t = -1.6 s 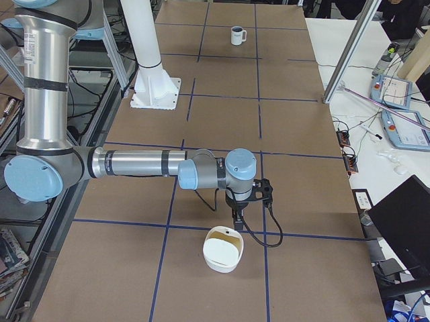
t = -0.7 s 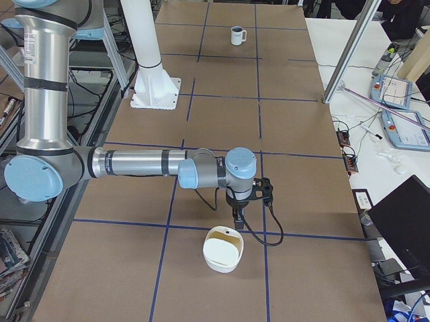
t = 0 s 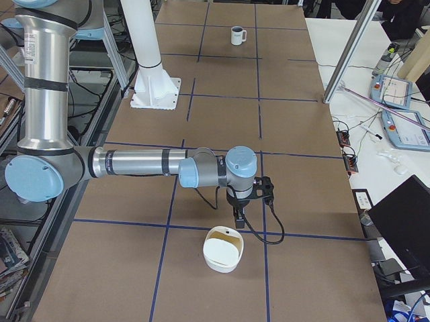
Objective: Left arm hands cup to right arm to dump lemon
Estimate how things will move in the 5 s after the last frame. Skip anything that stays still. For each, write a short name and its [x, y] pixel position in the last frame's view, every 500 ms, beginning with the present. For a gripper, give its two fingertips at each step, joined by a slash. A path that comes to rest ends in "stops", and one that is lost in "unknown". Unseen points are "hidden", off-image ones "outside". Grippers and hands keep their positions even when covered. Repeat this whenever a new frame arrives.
white mug: [238, 36] [238, 36] [238, 36] [238, 36] [238, 36] [238, 36] [239, 36] [241, 34] [248, 36] [256, 40] [259, 47]
robot's left gripper: outside [234, 8]/[233, 14] [235, 19]/[236, 26] [237, 22]/[238, 29] [237, 25]/[238, 32] [237, 28]/[237, 32] [236, 30]/[236, 30] [239, 27]/[239, 27] [248, 27]/[248, 27] [256, 30]/[256, 30] [258, 40]/[258, 40]
robot's right gripper: [236, 201]/[238, 224] [236, 200]/[238, 223] [236, 200]/[238, 223] [236, 200]/[238, 223] [236, 200]/[238, 223] [236, 200]/[238, 223] [236, 200]/[238, 223] [243, 194]/[249, 216] [254, 175]/[267, 191] [257, 140]/[273, 151] [255, 113]/[271, 121]

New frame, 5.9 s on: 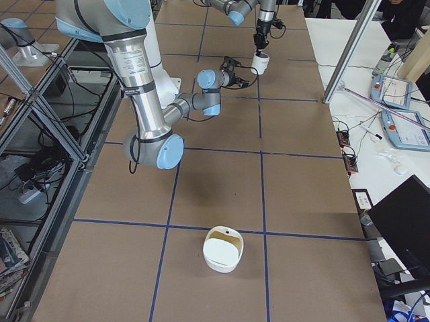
white mug: [260, 63] [252, 70] [244, 73] [242, 71] [241, 68] [242, 67] [244, 69] [249, 73] [263, 92] [264, 114] [264, 137]
robot's left gripper: [257, 56]/[257, 56] [249, 63]/[250, 63] [241, 66]/[241, 66] [235, 65]/[236, 65] [234, 62]/[234, 62] [235, 58]/[237, 60] [239, 47]/[247, 51] [249, 39]/[254, 43] [256, 30]/[256, 35] [255, 18]/[253, 24] [252, 15]/[249, 21]
robot's right gripper: [235, 76]/[248, 83] [232, 70]/[244, 77] [231, 70]/[244, 77] [232, 70]/[244, 77] [232, 70]/[244, 77] [233, 70]/[243, 77] [234, 72]/[244, 78] [240, 77]/[251, 83] [259, 93]/[268, 101] [268, 107]/[275, 118] [262, 133]/[268, 148]

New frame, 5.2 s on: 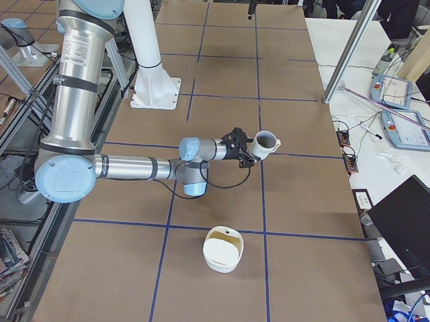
white mug: [265, 145] [248, 171] [231, 196] [229, 205] [231, 206] [230, 208] [228, 210] [227, 210] [225, 210] [225, 209] [224, 207]
yellow lemon: hidden hidden [224, 203] hidden hidden hidden [228, 241] hidden hidden hidden hidden
robot's right gripper: [255, 142]/[260, 158] [233, 170]/[236, 190] [222, 185]/[222, 204] [223, 193]/[220, 208] [231, 191]/[226, 200] [231, 194]/[228, 194] [225, 202]/[222, 197] [223, 206]/[221, 199] [222, 202]/[220, 201] [220, 194]/[219, 204] [217, 192]/[218, 209]

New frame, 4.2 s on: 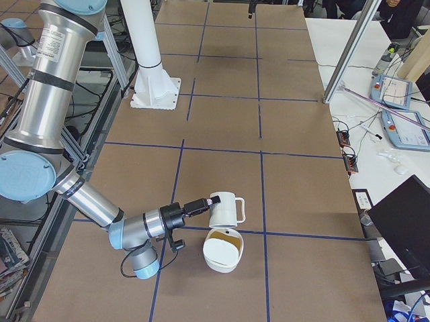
white mug: [225, 210] [224, 208] [229, 202] [246, 186] [264, 170] [277, 148] [284, 118] [282, 92] [269, 77] [264, 70] [261, 68]
robot's left gripper: [252, 15]/[249, 20] [252, 15]/[249, 20] [252, 15]/[249, 20] [252, 15]/[249, 20] [252, 14]/[249, 20] [256, 15]/[253, 21] [259, 26]/[257, 32] [261, 32]/[263, 38] [261, 38]/[264, 42] [256, 45]/[259, 50] [254, 50]/[258, 54]
robot's right gripper: [221, 199]/[219, 202] [219, 193]/[219, 205] [217, 191]/[218, 210] [225, 188]/[230, 208] [245, 180]/[255, 195] [275, 148]/[289, 159] [283, 119]/[295, 127] [272, 94]/[281, 102] [260, 78]/[267, 85] [253, 71]/[259, 77] [250, 71]/[256, 77]

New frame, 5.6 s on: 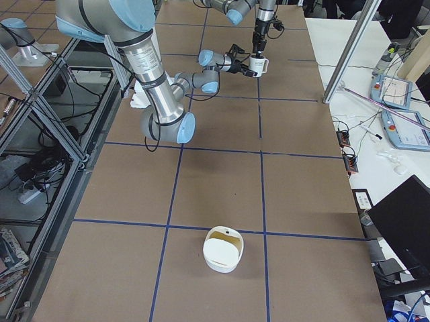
white mug: [258, 66] [258, 66] [261, 63] [268, 58] [275, 52] [268, 44] [254, 34] [245, 29] [242, 30] [240, 31] [239, 33]
robot's left gripper: [253, 55]/[257, 59] [252, 57]/[255, 60] [254, 59]/[254, 60] [263, 60]/[263, 61] [275, 49]/[275, 49] [269, 33]/[270, 34] [253, 26]/[253, 26] [243, 21]/[243, 21] [241, 22]/[241, 22] [238, 26]/[238, 26] [236, 30]/[236, 30]
robot's right gripper: [250, 69]/[256, 74] [250, 69]/[256, 74] [247, 69]/[254, 75] [245, 70]/[252, 76] [245, 69]/[253, 75] [257, 69]/[265, 76] [273, 86]/[281, 95] [285, 109]/[292, 122] [289, 126]/[298, 141] [282, 135]/[290, 151] [280, 136]/[288, 153]

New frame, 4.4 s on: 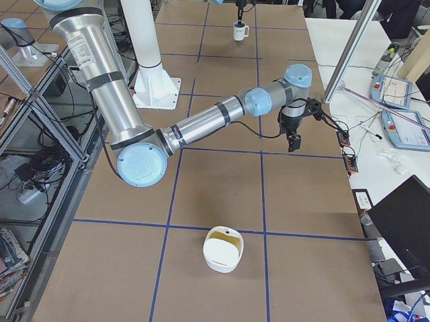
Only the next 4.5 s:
robot's left gripper: [239, 25]/[239, 25] [236, 29]/[236, 30] [236, 28]/[236, 31] [240, 13]/[237, 19] outside outside outside stops
robot's right gripper: [282, 134]/[291, 151] [280, 136]/[289, 153] [279, 139]/[287, 156] [269, 154]/[278, 171] [246, 183]/[254, 203] [225, 198]/[230, 220] [223, 197]/[227, 220] stops

